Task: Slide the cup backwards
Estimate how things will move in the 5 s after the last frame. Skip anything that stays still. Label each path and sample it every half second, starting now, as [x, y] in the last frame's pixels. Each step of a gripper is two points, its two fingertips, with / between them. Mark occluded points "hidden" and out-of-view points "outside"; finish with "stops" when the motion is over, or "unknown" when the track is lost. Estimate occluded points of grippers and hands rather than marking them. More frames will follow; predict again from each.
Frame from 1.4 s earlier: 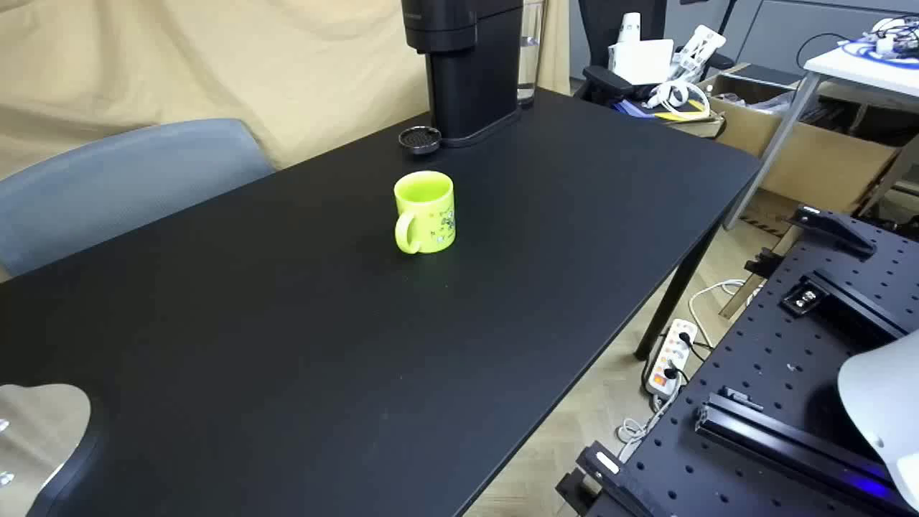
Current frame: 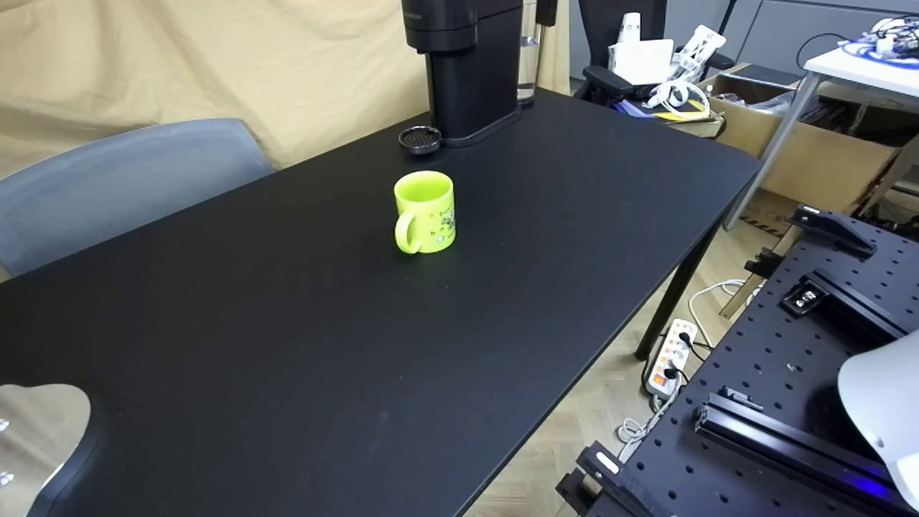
lime green cup: [425, 213] [425, 213] [425, 213] [425, 213] [425, 213] [425, 213] [423, 213] [421, 218] [436, 240] [451, 256] [462, 253]
black robot gripper: [546, 24]/[597, 0] [490, 67]/[548, 41] [435, 109]/[498, 82] [430, 143]/[485, 115] [424, 178]/[471, 149] [429, 196]/[455, 177] [435, 195]/[442, 188] [437, 199]/[442, 193] [451, 219]/[457, 213] [465, 233]/[471, 227] [474, 230]/[484, 221]

